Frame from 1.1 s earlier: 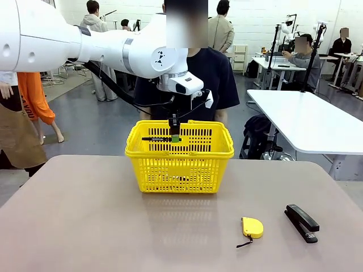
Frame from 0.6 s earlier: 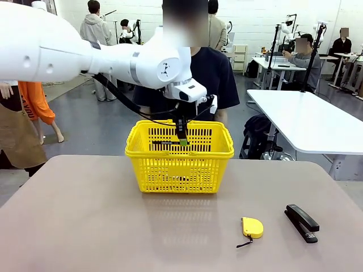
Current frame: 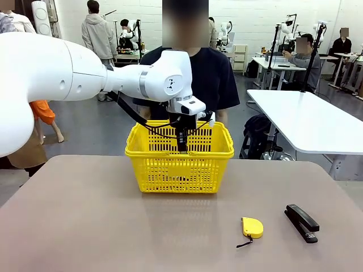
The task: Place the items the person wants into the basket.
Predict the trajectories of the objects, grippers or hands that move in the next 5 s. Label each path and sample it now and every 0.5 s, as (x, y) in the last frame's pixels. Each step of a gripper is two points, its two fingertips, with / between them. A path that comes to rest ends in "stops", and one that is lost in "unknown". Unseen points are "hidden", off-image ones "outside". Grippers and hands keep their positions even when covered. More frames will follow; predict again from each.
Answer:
black pen: (170, 155) (171, 177) stops
robot's left gripper: (184, 160)/(185, 153) (185, 159)/(185, 152) (185, 158)/(186, 146) (185, 154)/(185, 142) (167, 117)/(164, 106) (118, 125)/(113, 111) (99, 135)/(94, 119) (101, 136)/(95, 120) (101, 135)/(95, 120) (98, 131)/(93, 117) (39, 103)/(47, 93)

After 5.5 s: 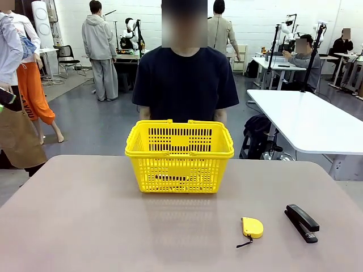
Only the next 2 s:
robot's left gripper: outside/(12, 99) outside/(2, 96) (4, 118)/(10, 106) (2, 119)/(6, 106) (1, 119)/(5, 106)

